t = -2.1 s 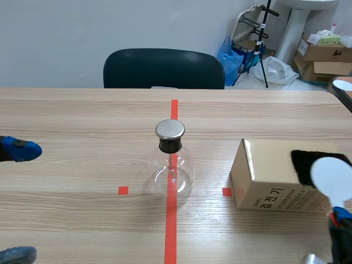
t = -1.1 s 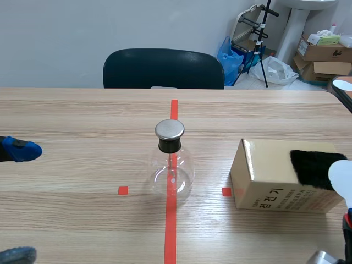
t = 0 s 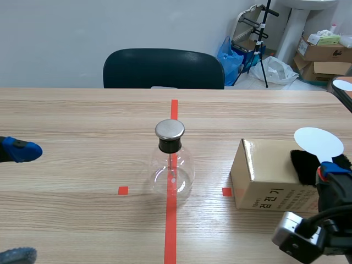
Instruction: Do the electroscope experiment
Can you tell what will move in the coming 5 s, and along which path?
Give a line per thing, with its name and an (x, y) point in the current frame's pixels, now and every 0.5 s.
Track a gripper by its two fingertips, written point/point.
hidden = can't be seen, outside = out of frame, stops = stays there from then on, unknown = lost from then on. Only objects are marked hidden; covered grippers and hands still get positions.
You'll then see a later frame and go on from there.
white round paddle: (320, 146) (287, 149) (267, 116) (246, 114) (225, 113) (224, 119) (224, 119) (215, 121) (193, 127) (223, 115) (225, 117)
robot's left gripper: (39, 157)/(29, 247) (70, 159)/(77, 229) (119, 179)/(119, 179) (134, 178)/(134, 178) (137, 180)/(137, 180) stops
robot's right gripper: (326, 173)/(326, 173) (291, 174)/(291, 174) (269, 143)/(270, 142) (236, 137)/(236, 136) (229, 139)/(229, 139) (228, 144)/(228, 143) (228, 144)/(228, 143) (220, 146)/(220, 145) (203, 152)/(203, 152) (227, 140)/(227, 140) (229, 141)/(230, 141)

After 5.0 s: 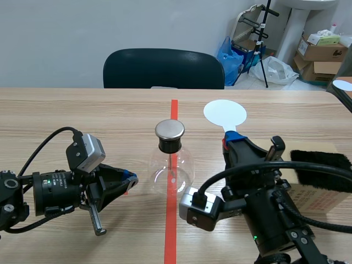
white round paddle: (225, 117) (225, 117) (225, 117) (225, 117) (208, 121) (190, 125) (174, 131) (174, 131) (174, 131) (225, 121) (252, 116)
robot's right gripper: (229, 141)/(230, 141) (229, 141)/(230, 141) (229, 141)/(230, 141) (229, 141)/(230, 141) (229, 141)/(230, 141) (210, 147)/(210, 146) (187, 158)/(187, 157) (187, 158)/(187, 157) (187, 158)/(187, 157) (222, 143)/(223, 142) (267, 138)/(267, 138)

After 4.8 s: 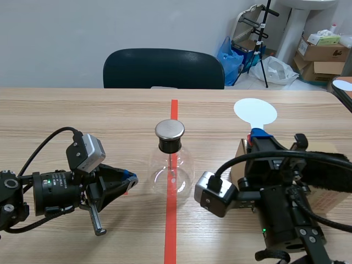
white round paddle: (256, 116) (247, 116) (226, 120) (199, 126) (177, 130) (177, 130) (200, 122) (233, 118) (253, 116) stops
robot's right gripper: (255, 138)/(255, 138) (261, 138)/(261, 138) (212, 146)/(212, 146) (189, 157)/(189, 156) (189, 157)/(189, 156) (189, 157)/(189, 156) (210, 147)/(210, 146) (249, 139)/(249, 138) (252, 138)/(253, 138) stops

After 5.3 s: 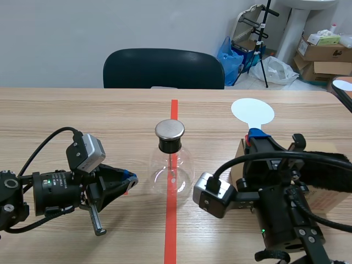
white round paddle: (253, 116) (253, 116) (253, 116) (252, 116) (252, 116) (252, 116) (218, 118) (184, 127) (177, 130) stops
robot's right gripper: (252, 138)/(253, 138) (252, 138)/(252, 138) (252, 138)/(252, 138) (252, 138)/(252, 138) (252, 138)/(252, 138) (252, 138)/(252, 138) (224, 143)/(224, 142) (195, 153)/(195, 153) (188, 157)/(188, 157) stops

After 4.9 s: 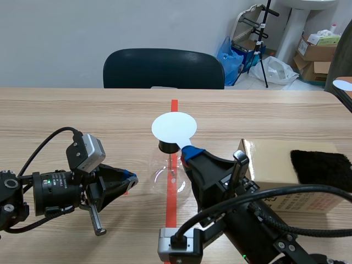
white round paddle: (175, 130) (175, 130) (175, 130) (175, 130) (175, 130) (175, 130) (175, 130) (195, 123) (242, 116) (253, 115) (213, 120)
robot's right gripper: (188, 157)/(188, 156) (188, 157)/(188, 156) (188, 157)/(188, 156) (188, 157)/(188, 156) (188, 157)/(188, 156) (188, 157)/(188, 156) (188, 157)/(188, 156) (201, 150)/(201, 150) (245, 139)/(245, 138) (257, 138)/(257, 137) (218, 144)/(219, 143)

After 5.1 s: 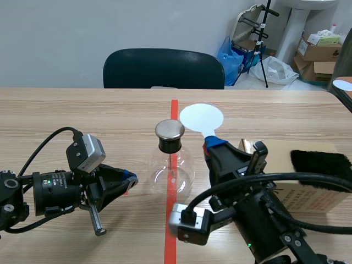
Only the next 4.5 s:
white round paddle: (202, 121) (178, 129) (177, 130) (177, 130) (196, 123) (243, 114) (233, 116) (189, 125) (172, 133) (172, 133)
robot's right gripper: (210, 147)/(210, 146) (190, 156)/(190, 155) (189, 157)/(189, 156) (189, 157)/(189, 156) (205, 149)/(205, 148) (249, 138)/(250, 137) (236, 139)/(236, 139) (194, 154)/(194, 153) (185, 159)/(185, 158) (185, 159)/(185, 158)

